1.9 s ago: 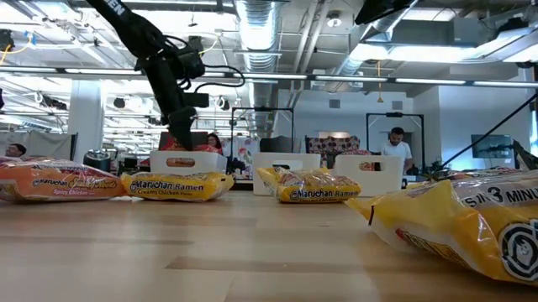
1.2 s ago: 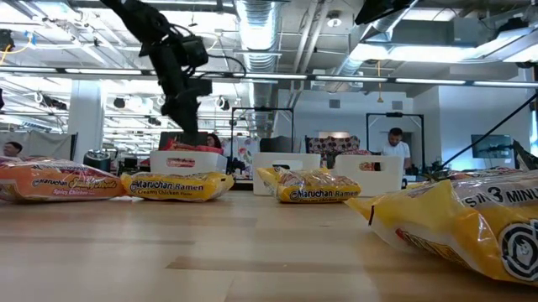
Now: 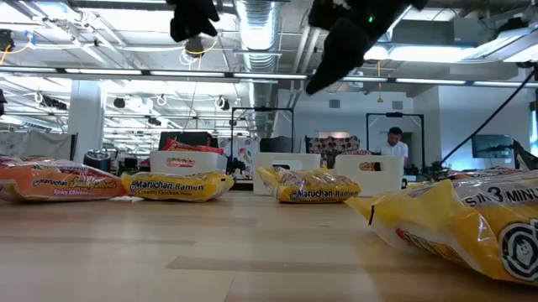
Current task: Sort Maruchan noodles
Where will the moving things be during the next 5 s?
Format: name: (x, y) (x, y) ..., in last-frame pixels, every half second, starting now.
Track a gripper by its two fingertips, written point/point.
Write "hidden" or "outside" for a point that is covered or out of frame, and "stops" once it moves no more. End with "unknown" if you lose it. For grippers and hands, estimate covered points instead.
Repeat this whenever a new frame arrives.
yellow Maruchan ramen packet: (309, 185) (309, 185) (308, 185) (303, 167) (296, 138) (284, 122) (277, 132) (279, 151) (283, 160) (283, 170) (280, 172)
robot's left gripper: (216, 33)/(218, 21) (194, 37)/(196, 26) (189, 49)/(192, 38) (191, 49)/(194, 37) (183, 52)/(187, 41) stops
robot's right gripper: (306, 93)/(306, 95) (307, 165)/(304, 162) (311, 191)/(310, 187) (309, 182)/(309, 182) (286, 120)/(286, 120) (278, 113)/(278, 113) (276, 131)/(276, 131) (276, 148)/(277, 148) (274, 148)/(275, 145) (272, 153)/(275, 151) (279, 170)/(283, 170)

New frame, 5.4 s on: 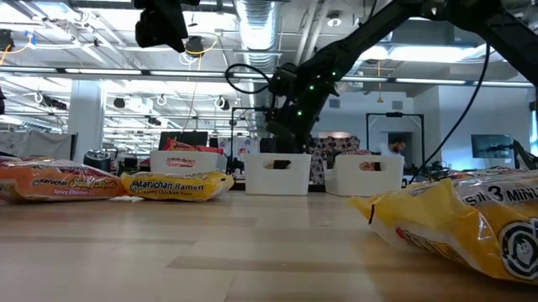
yellow Maruchan ramen packet: (277, 174) (277, 174) (277, 174) (277, 176) (277, 176) (283, 167) (282, 153) (284, 154) (282, 157) (286, 164) (286, 164)
white plastic bin: (277, 174) (278, 174) (278, 174) (278, 174) (279, 174) (283, 174) (285, 171) (287, 169) (288, 174) stops
robot's right gripper: (274, 168)/(278, 168) (266, 148)/(271, 149) (264, 141)/(271, 143) (272, 172)/(279, 172) (276, 172)/(278, 172) (280, 161)/(280, 161) (278, 146)/(278, 146) (283, 149)/(284, 149) (279, 149)/(281, 146) (280, 151)/(283, 147) (299, 136)/(302, 135)

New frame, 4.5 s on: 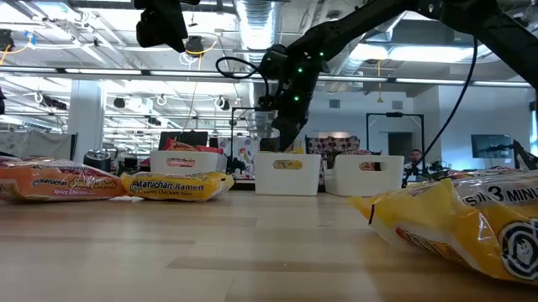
black and orange noodle packet: (488, 183) (488, 183) (488, 183) (488, 183) (488, 183) (488, 183) (488, 183) (488, 183) (499, 181) (528, 177) (498, 148)
robot's left gripper: (184, 49)/(185, 37) (183, 49)/(186, 37) (178, 51)/(180, 40) (177, 54)/(178, 44) (175, 55)/(175, 45) (175, 55)/(175, 45) (175, 55)/(176, 44) (183, 51)/(185, 40) stops
robot's right gripper: (280, 151)/(283, 147) (299, 136)/(302, 135) (329, 121)/(331, 124) (417, 115)/(414, 117) (511, 76)/(510, 81) outside outside outside outside outside outside

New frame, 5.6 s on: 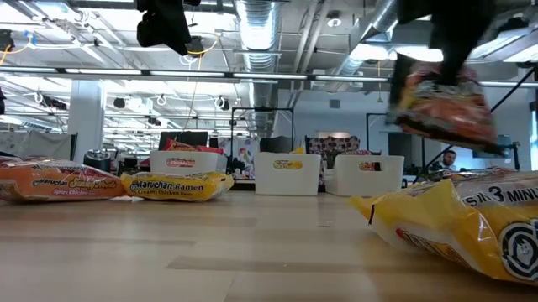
black and orange noodle packet: (444, 106) (366, 93) (356, 123) (359, 148) (360, 154) stops
robot's left gripper: (186, 52)/(189, 42) (186, 53)/(189, 43) (187, 55)/(190, 46) (187, 55)/(190, 46) (186, 55)/(189, 46) (186, 55)/(189, 46) (182, 60)/(185, 51) (134, 57)/(136, 43) (45, 20)/outside outside outside
robot's right gripper: (446, 83)/(446, 84) (373, 80)/(373, 80) (359, 110)/(359, 110) (361, 136)/(361, 136) (362, 146)/(363, 145) (362, 134)/(365, 131) (358, 109)/(360, 107) (381, 108)/(382, 106) (380, 106)/(382, 104) (383, 100)/(385, 98) (384, 92)/(386, 91)

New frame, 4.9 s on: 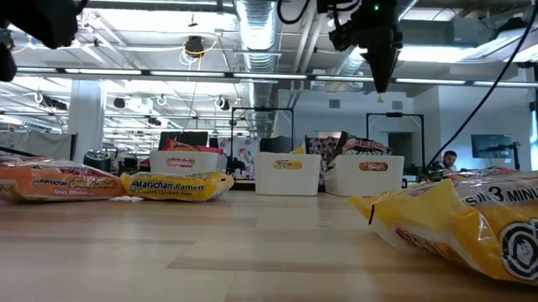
red Saucy Noods packet: hidden hidden hidden hidden hidden hidden (74, 88) (147, 99) (177, 102) (172, 108) (175, 129)
robot's left gripper: outside outside outside outside outside outside (44, 62)/(44, 62) (158, 81)/(158, 81) (178, 85)/(178, 85) (179, 83)/(179, 83) (185, 111)/(185, 111)
robot's right gripper: (384, 93)/(385, 93) (387, 84)/(388, 84) (389, 80)/(391, 80) (390, 80)/(392, 79) (389, 80)/(391, 79) (387, 80)/(389, 80) (386, 80)/(389, 80) (376, 80)/(380, 80) (366, 82)/(370, 82) (352, 84)/(357, 85) (347, 83)/(353, 84)

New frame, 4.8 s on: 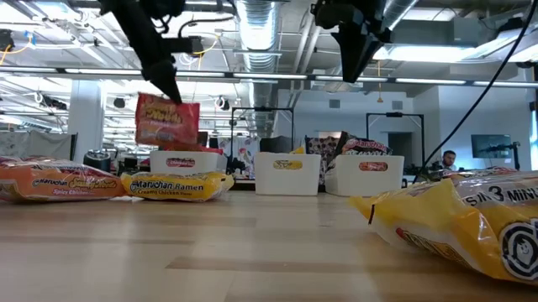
red Saucy Noods packet: (167, 121) (186, 142) (186, 142) (190, 148) stops
robot's left gripper: (182, 102)/(182, 102) (187, 115)/(187, 115) (166, 111)/(166, 111) (169, 145)/(169, 145) (169, 160)/(169, 160) (171, 144)/(171, 144) (174, 102)/(174, 102) (172, 90)/(172, 89) (169, 69)/(169, 69) (158, 58)/(158, 58) (165, 55)/(165, 55)
robot's right gripper: (348, 84)/(353, 84) (347, 85)/(353, 86) (345, 84)/(352, 85) (343, 84)/(349, 85) (343, 84)/(349, 85) (342, 84)/(348, 85) (351, 76)/(356, 81) (386, 37)/(388, 60) (455, 45)/(431, 86) (525, 81)/(471, 122) (509, 133)/(462, 162)

